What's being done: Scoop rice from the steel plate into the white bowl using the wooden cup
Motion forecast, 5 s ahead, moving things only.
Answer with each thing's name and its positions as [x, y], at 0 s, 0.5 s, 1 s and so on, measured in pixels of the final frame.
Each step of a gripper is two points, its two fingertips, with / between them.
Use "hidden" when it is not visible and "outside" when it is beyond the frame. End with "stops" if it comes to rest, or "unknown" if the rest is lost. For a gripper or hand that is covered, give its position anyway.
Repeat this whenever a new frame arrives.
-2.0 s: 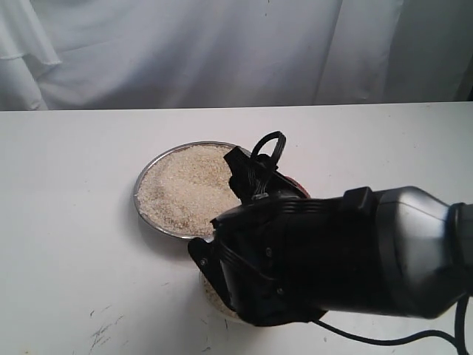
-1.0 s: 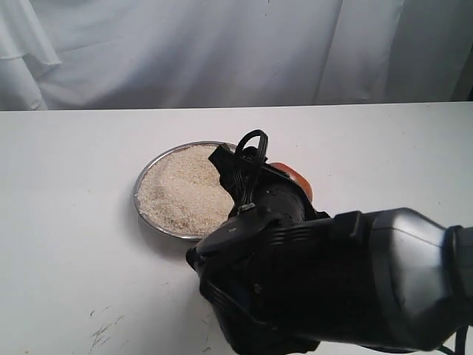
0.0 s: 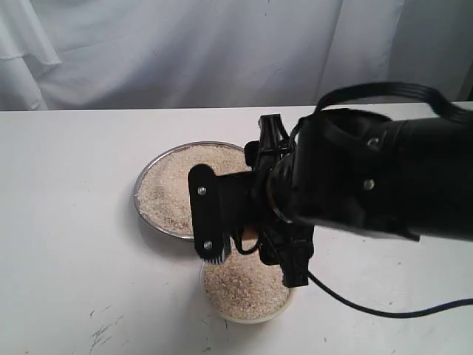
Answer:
brown wooden cup: [253, 214] [236, 145] [225, 134] [236, 129] [238, 134] [228, 134] [229, 130] [222, 143] [222, 145] [225, 160] [217, 165]
robot's right gripper: [274, 233]/[264, 171] [245, 158]/[268, 109] [234, 161]/[235, 116] [250, 144]/[241, 100] [259, 143]/[243, 102] [241, 145]/[229, 102] [249, 144]/[237, 101] [249, 148]/[221, 116] [248, 140]/[215, 114] [253, 156]/[219, 134] [246, 166]/[214, 144]

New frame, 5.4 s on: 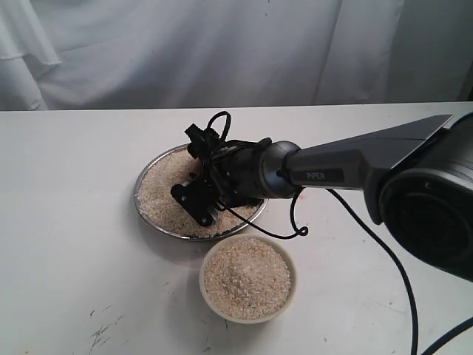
brown wooden cup: [211, 169] [204, 167] [200, 167] [197, 167] [195, 167] [193, 167] [193, 166] [194, 165] [194, 164] [200, 155] [199, 148]
robot's right gripper: [232, 175]/[205, 146] [223, 177]/[200, 144] [219, 182]/[199, 147] [215, 186]/[198, 149] [211, 189]/[195, 151] [208, 192]/[195, 154] [205, 191]/[196, 151] [204, 188]/[199, 148] [201, 190]/[198, 150] [203, 186]/[202, 146] [207, 173]/[215, 133]

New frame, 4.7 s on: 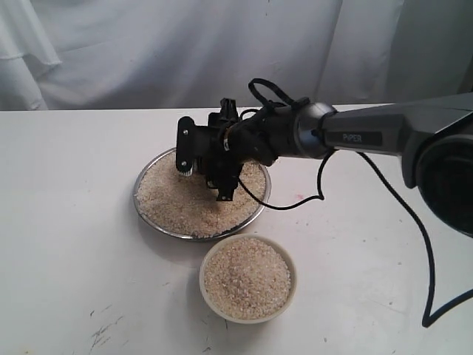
brown wooden cup: [202, 152] [196, 145] [185, 129] [180, 117] [180, 106] [182, 110] [182, 103] [185, 95] [214, 117] [249, 145] [286, 189]
robot's right gripper: [211, 175]/[212, 135] [203, 172]/[213, 133] [183, 148]/[206, 113] [170, 132]/[202, 106] [168, 138]/[199, 114] [170, 141]/[200, 119] [168, 135]/[200, 114] [169, 124]/[202, 102] [206, 147]/[237, 117] [242, 179]/[273, 142] [281, 225]/[310, 179]

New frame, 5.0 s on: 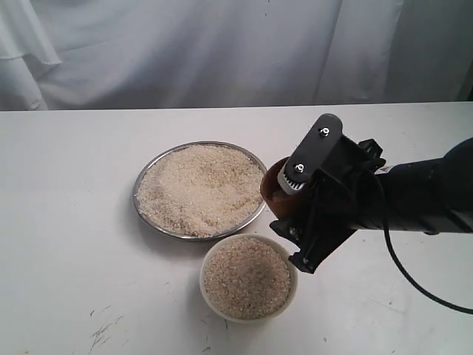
brown wooden cup: [286, 189] [273, 203] [274, 202] [275, 200] [267, 212] [268, 215] [263, 208] [259, 200] [255, 192] [250, 190] [247, 197]
robot's right gripper: [281, 225]/[310, 179] [274, 240]/[292, 184] [277, 235]/[290, 177] [282, 230]/[288, 171] [278, 237]/[275, 176] [284, 235]/[271, 176] [276, 225]/[263, 168] [276, 214]/[258, 160] [274, 210]/[254, 158] [268, 198]/[243, 150] [265, 201]/[235, 157]

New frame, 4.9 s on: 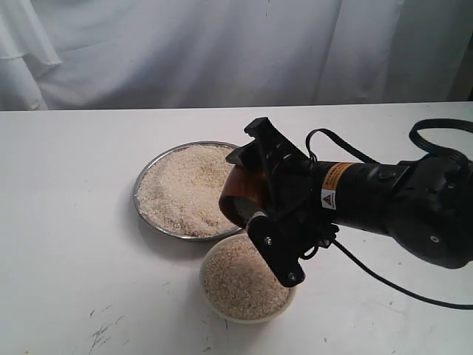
brown wooden cup: [247, 196] [247, 200] [245, 194] [242, 183] [244, 178] [253, 195] [253, 201] [242, 196] [240, 194] [246, 199] [251, 201]
robot's right gripper: [265, 200]/[236, 156] [265, 199]/[231, 160] [263, 194]/[230, 154] [258, 187]/[232, 141] [261, 186]/[240, 135] [271, 205]/[244, 160] [272, 203]/[239, 162] [261, 202]/[232, 157] [258, 200]/[229, 155] [265, 200]/[231, 161] [269, 195]/[228, 167]

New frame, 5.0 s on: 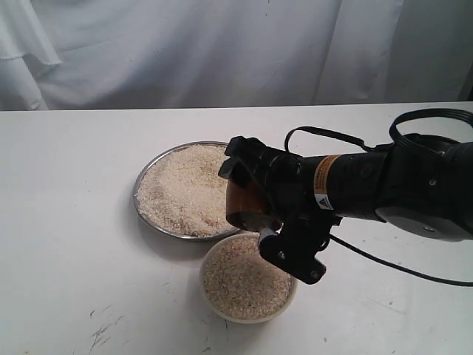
brown wooden cup: [251, 201] [253, 200] [245, 197] [243, 197] [239, 191] [232, 182] [226, 171] [224, 158] [226, 144] [233, 132] [243, 124]
robot's right gripper: [269, 195]/[228, 167] [270, 189]/[224, 172] [260, 186]/[216, 171] [257, 182]/[211, 175] [251, 174]/[204, 174] [247, 178]/[207, 150] [239, 182]/[223, 128] [225, 185]/[237, 127] [217, 177]/[243, 125] [218, 159]/[257, 121] [223, 152]/[266, 121]

